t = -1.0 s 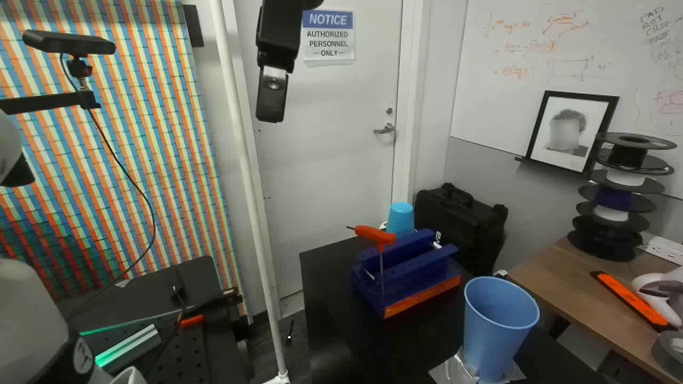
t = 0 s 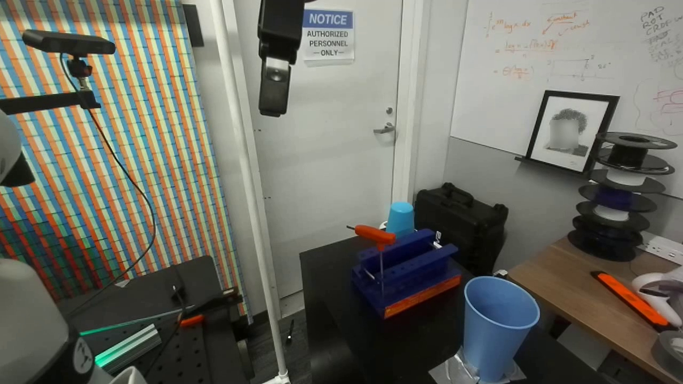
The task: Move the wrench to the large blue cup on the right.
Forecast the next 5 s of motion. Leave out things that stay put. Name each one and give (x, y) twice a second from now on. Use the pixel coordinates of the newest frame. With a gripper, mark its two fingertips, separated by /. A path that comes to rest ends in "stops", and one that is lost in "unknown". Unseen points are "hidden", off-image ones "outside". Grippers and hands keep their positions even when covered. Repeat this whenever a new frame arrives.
orange T-handle wrench: (378, 246) (378, 246) (378, 246) (378, 246) (378, 246) (378, 246) (378, 246) (376, 242) (374, 234) (395, 205) (425, 168)
gripper: (275, 113)/(272, 118) (275, 113)/(272, 118) (282, 122)/(277, 123) (350, 124)/(335, 120) (389, 156)/(379, 138) (392, 207)/(389, 184) (384, 241)/(387, 216) (385, 249)/(388, 230) (388, 240)/(389, 234) (383, 220)/(383, 214) (392, 178)/(392, 172)

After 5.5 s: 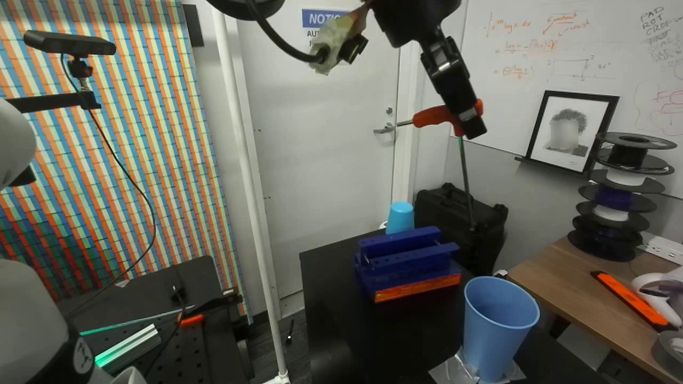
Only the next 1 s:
orange T-handle wrench: (452, 134) (465, 207) (477, 279)
gripper: (478, 136)/(475, 130) (518, 208)/(514, 200) (510, 276)/(506, 264)

